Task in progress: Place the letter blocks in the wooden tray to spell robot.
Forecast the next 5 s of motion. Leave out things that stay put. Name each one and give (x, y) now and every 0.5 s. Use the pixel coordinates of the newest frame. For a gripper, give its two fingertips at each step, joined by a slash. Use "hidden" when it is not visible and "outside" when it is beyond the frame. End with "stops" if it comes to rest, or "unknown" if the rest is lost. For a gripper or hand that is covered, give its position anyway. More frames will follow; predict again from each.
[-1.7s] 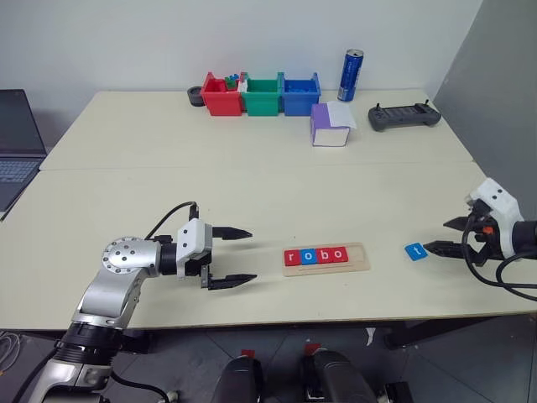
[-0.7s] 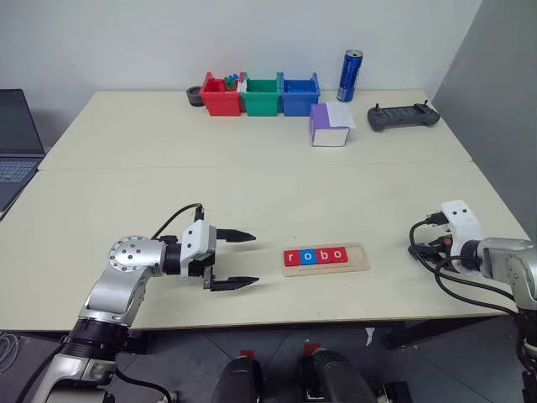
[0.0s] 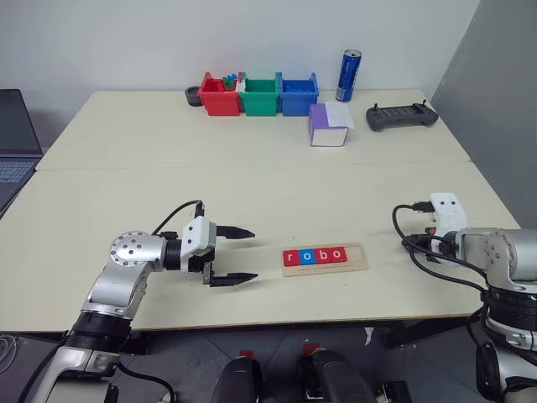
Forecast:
blue letter t block: hidden (390, 244) (390, 244) (390, 244) (390, 244) (390, 244) (362, 226) (359, 243) (357, 253) stops
right gripper: (405, 239)/(402, 243) (390, 237)/(386, 242) (405, 228)/(399, 249) (402, 219)/(405, 252) (388, 222)/(397, 255) (387, 237)/(392, 253) (358, 218)/(365, 235) (356, 235)/(362, 252) (354, 244)/(359, 261) (353, 242)/(358, 263) (353, 231)/(363, 262)

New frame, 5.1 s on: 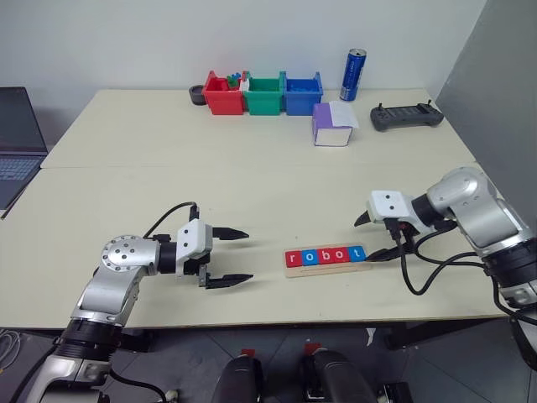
right gripper: (354, 226)/(365, 260) (360, 247)/(362, 264) (360, 256)/(360, 262) (362, 257)/(363, 260) (338, 260)/(339, 264) (344, 246)/(350, 273) (347, 236)/(355, 271) (351, 239)/(360, 274) (350, 240)/(359, 272) (348, 240)/(354, 271) (345, 239)/(349, 271)

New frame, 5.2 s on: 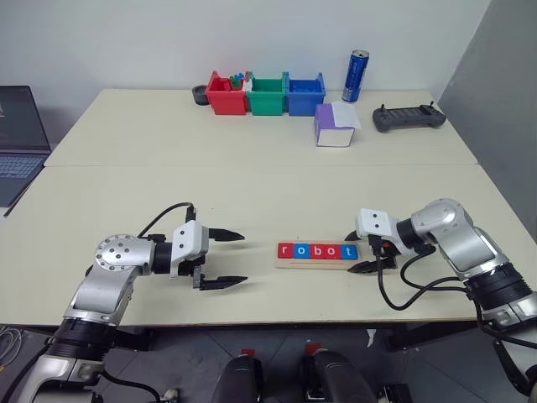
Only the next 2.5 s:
left gripper: (245, 238)/(248, 278) (244, 240)/(248, 280) (244, 240)/(247, 280) (234, 230)/(239, 272) (224, 221)/(231, 263) (218, 216)/(227, 257)
right gripper: (344, 239)/(347, 270) (340, 240)/(345, 270) (347, 232)/(352, 267) (378, 213)/(382, 250) (405, 205)/(408, 242) (423, 197)/(425, 234)

